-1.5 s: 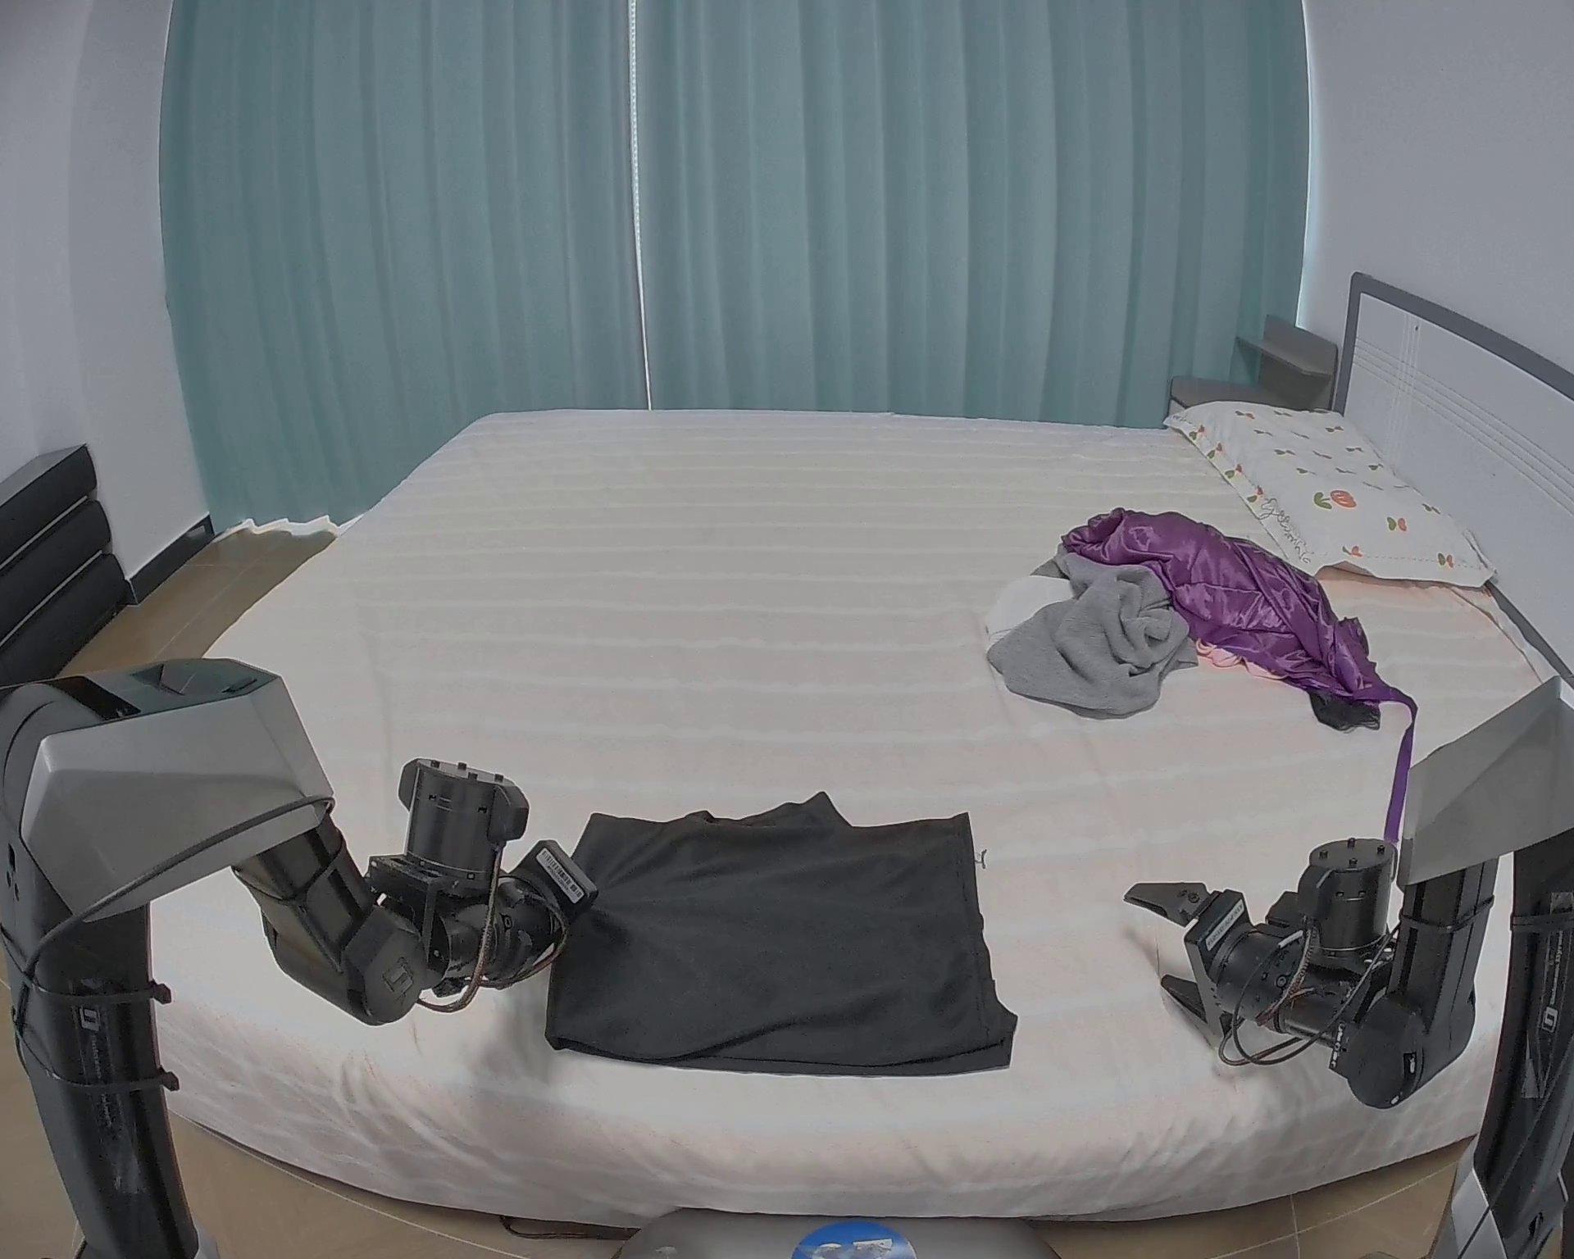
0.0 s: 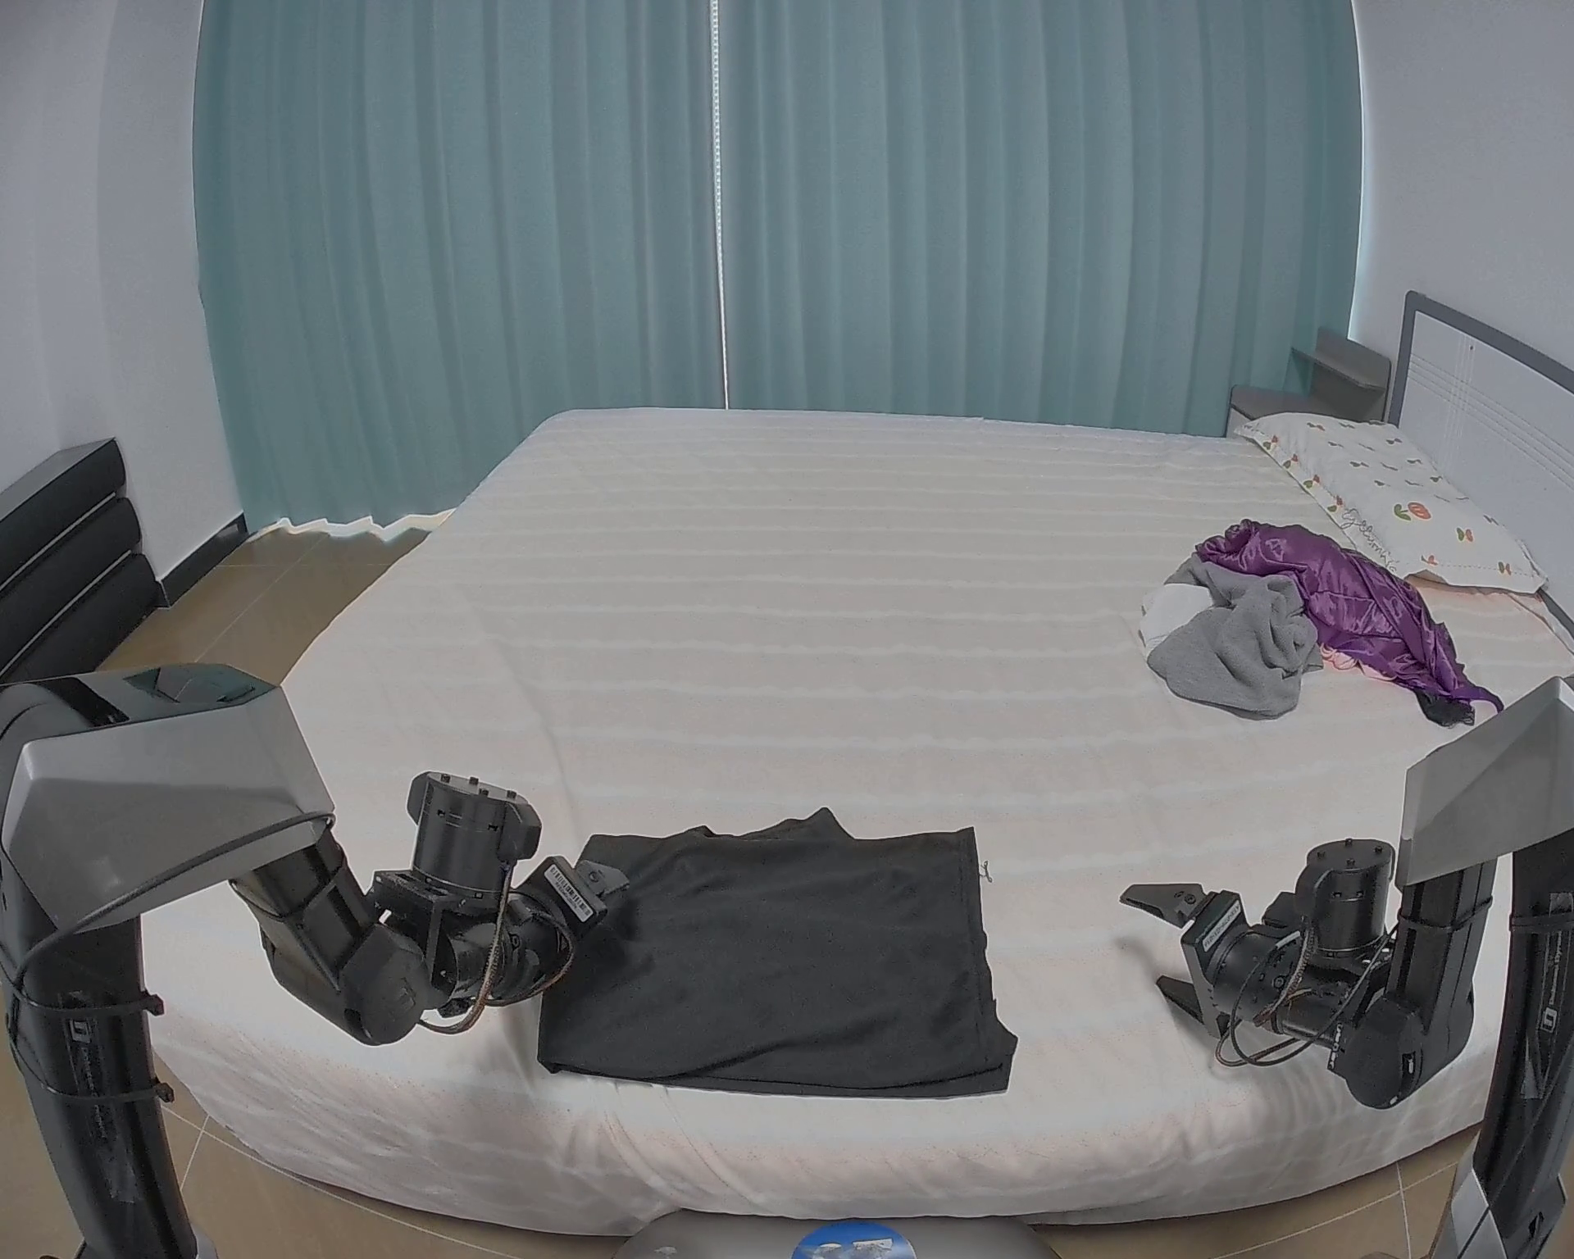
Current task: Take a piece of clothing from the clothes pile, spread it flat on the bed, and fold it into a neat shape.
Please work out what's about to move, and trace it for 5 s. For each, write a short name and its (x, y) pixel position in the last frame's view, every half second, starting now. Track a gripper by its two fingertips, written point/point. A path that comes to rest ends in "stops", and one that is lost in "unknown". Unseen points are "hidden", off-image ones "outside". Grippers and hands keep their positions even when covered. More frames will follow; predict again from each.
robot's left gripper: (548, 947)/(618, 878) (517, 907)/(591, 824) (427, 766)/(494, 662) (245, 617)/(325, 514) (83, 607)/(165, 513) outside outside outside (53, 1020)/(167, 1093) (100, 1046)/(211, 1138) (74, 1045)/(185, 1107)
robot's right gripper: (1129, 898)/(1161, 983) (1145, 881)/(1175, 968) (1276, 722)/(1300, 809) (1462, 662)/(1480, 704) (1455, 951)/(1493, 914) (1537, 1035)/outside outside outside (1491, 1046)/outside (1465, 1071)/(1553, 1014) (1478, 1058)/(1562, 1000)

